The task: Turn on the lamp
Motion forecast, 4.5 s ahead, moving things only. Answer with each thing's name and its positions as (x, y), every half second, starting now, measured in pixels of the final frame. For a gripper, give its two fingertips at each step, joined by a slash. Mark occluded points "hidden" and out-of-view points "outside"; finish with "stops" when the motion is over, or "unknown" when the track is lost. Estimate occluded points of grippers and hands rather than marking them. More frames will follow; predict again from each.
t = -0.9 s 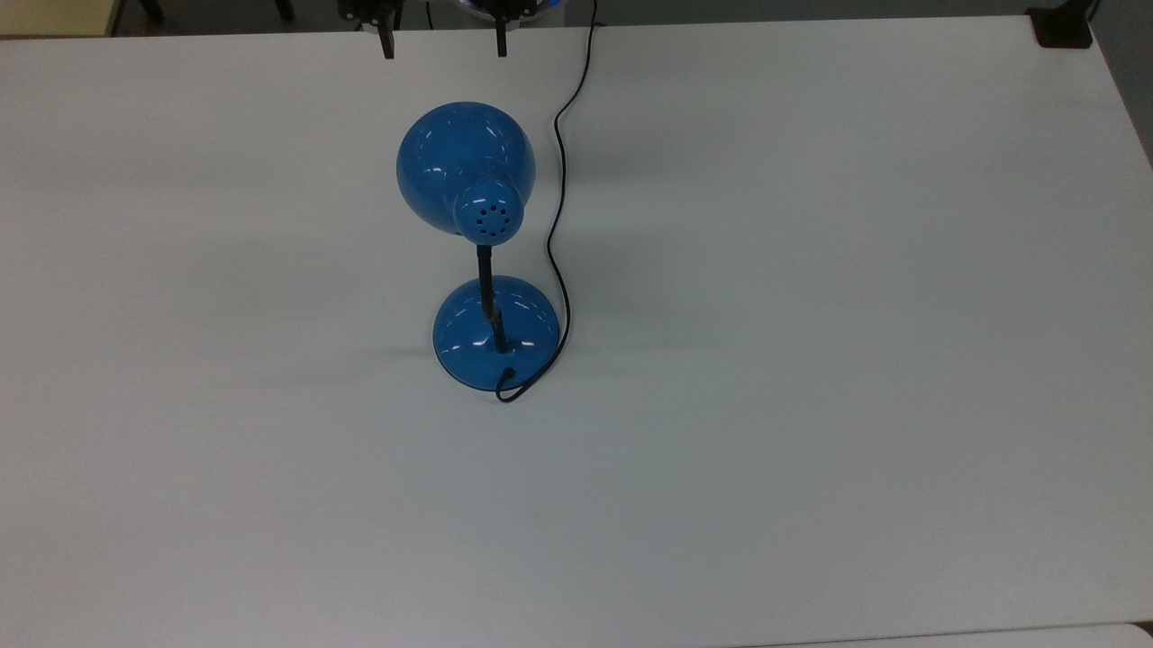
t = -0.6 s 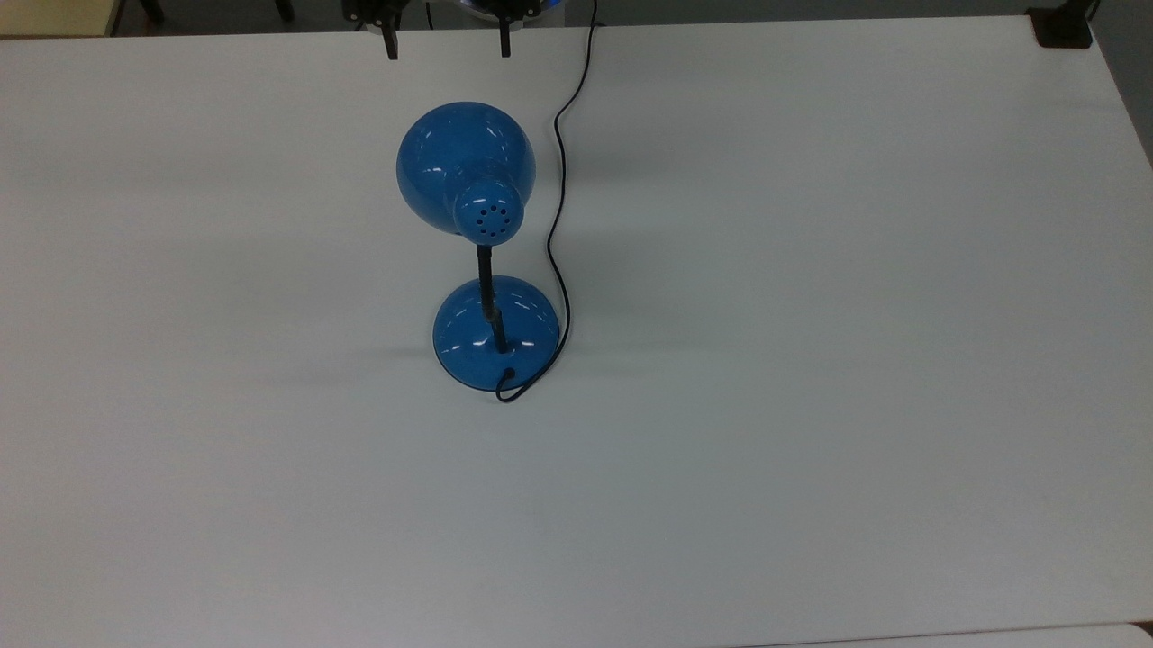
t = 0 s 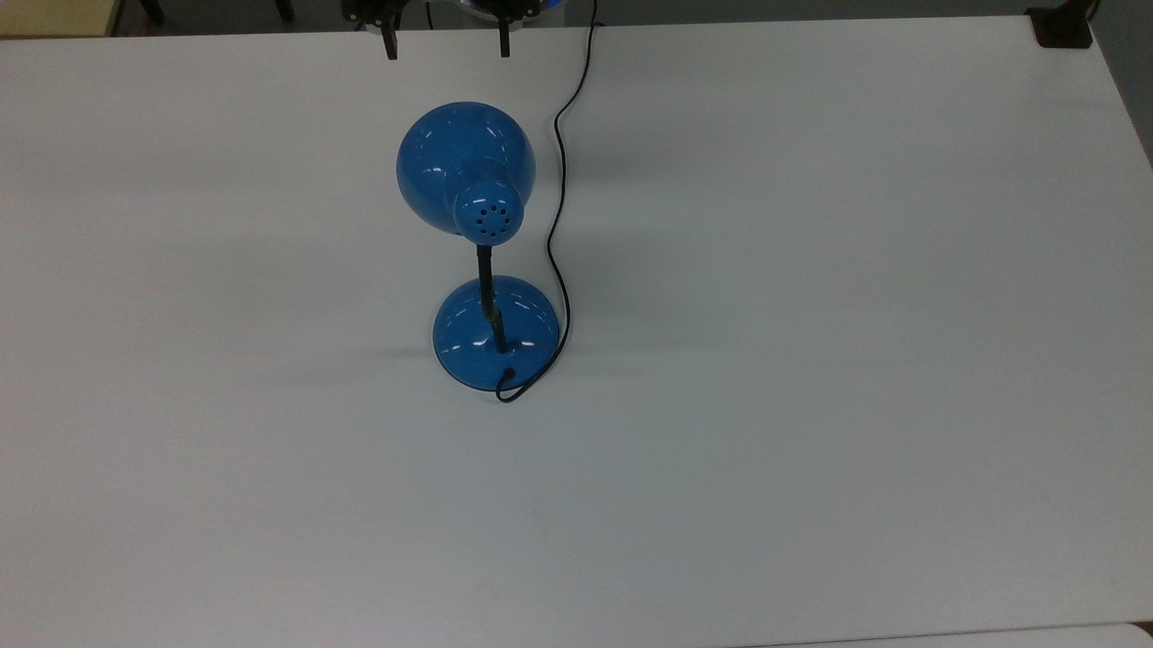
gripper: (399, 52)/(498, 49) (378, 44)/(468, 13) (380, 79)/(455, 46) (441, 175)/(444, 174) (465, 247)/(466, 247) (479, 293)/(480, 293) (490, 298)/(491, 298) (496, 302)/(496, 302) (491, 218)/(492, 218) (443, 83)/(485, 76)

